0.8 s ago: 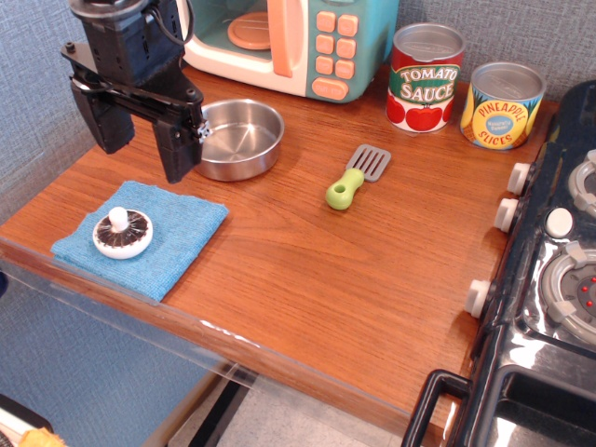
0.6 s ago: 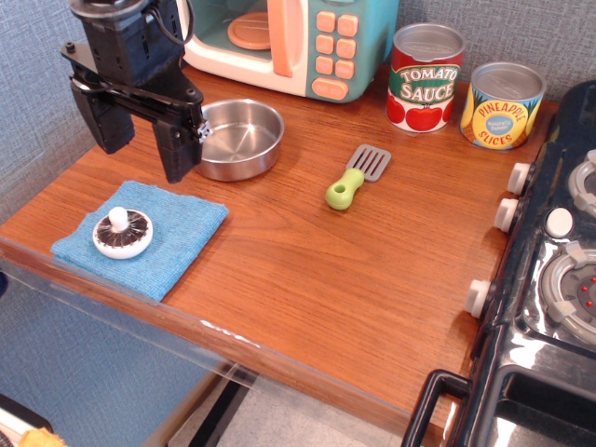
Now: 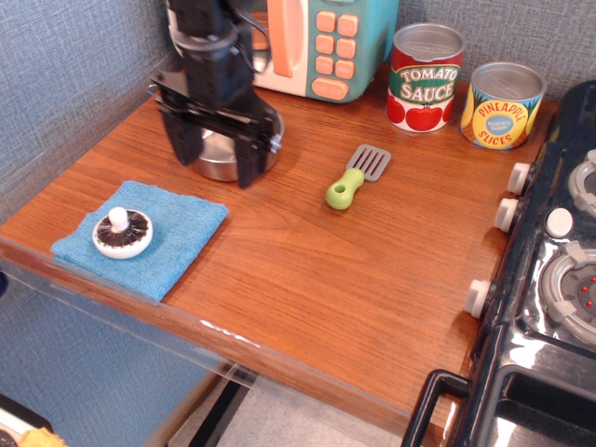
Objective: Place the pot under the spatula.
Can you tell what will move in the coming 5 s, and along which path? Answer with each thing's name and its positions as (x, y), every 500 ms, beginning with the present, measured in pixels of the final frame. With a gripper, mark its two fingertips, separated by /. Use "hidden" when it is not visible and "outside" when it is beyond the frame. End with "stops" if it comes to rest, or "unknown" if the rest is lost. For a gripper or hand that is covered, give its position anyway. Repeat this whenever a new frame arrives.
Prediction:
small steel pot with wire handle: (233, 139) (230, 139) (229, 139) (230, 140) (247, 133) (275, 154) (318, 251) (322, 279) (325, 288) stops
black robot gripper: (186, 163)/(246, 186) (225, 152)/(281, 172) (253, 151)/(297, 166) (264, 163)/(281, 174) (285, 160)/(296, 168) (311, 189)/(320, 197) (339, 310)/(346, 322) (338, 333)/(345, 347) (332, 334)/(348, 363) (293, 255)/(331, 292) (256, 177)/(312, 216)

